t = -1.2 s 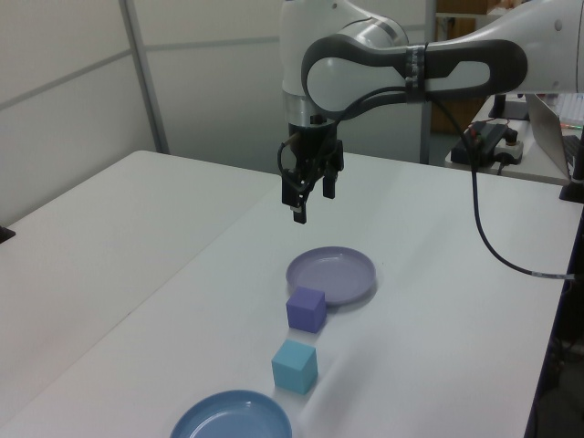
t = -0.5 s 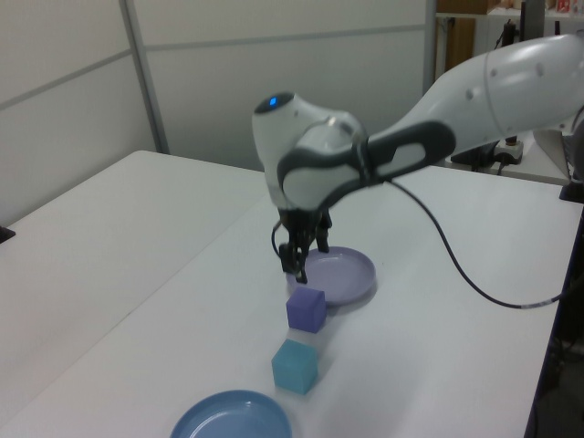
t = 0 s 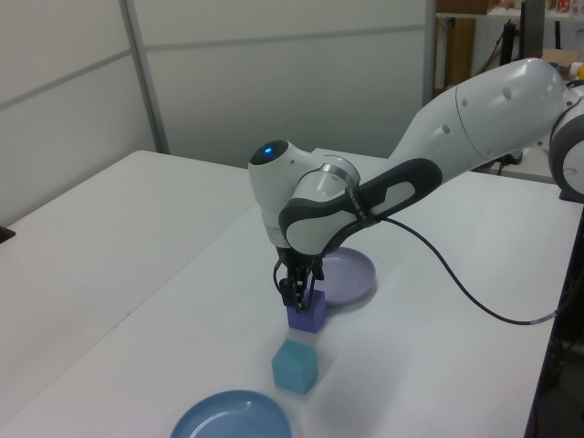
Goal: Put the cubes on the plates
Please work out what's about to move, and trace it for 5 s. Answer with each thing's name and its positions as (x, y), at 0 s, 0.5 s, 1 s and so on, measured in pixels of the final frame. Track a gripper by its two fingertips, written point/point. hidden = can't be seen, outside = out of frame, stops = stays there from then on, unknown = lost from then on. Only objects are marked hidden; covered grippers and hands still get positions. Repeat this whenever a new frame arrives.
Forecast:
purple cube: (307, 309) (304, 305) (312, 280) (325, 259) (321, 265) (321, 265) hidden hidden hidden hidden (321, 265)
light blue cube: (295, 367) (295, 367) (295, 367) (295, 367) (295, 367) (295, 367) (295, 367) (292, 365) (277, 365) (243, 393) (240, 417)
gripper: (320, 280)/(303, 311) (316, 295)/(305, 317) (320, 264)/(307, 281) (341, 245)/(322, 266) (325, 252)/(305, 276) (309, 314)/(293, 346) (311, 337)/(298, 373) (307, 356)/(297, 385) (296, 340)/(287, 362) (259, 378)/(248, 405) (256, 402)/outside

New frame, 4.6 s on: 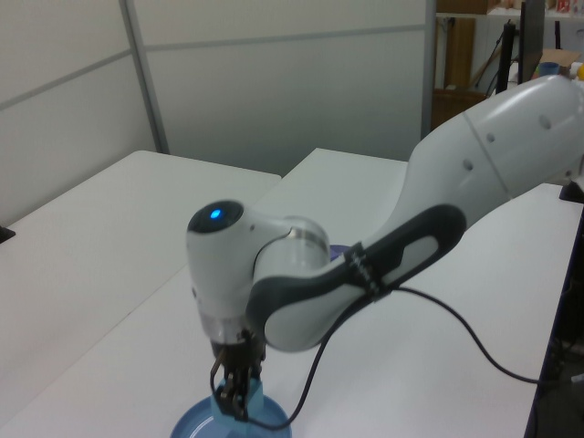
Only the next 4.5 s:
light blue cube: (237, 403) (240, 420) stops
gripper: (256, 385)/(244, 412) (257, 401)/outside (257, 318)/(230, 357) (326, 216)/(295, 240) (337, 220)/(307, 242) (331, 229)/(302, 252) (329, 226)/(299, 249) (332, 223)/(302, 246) stops

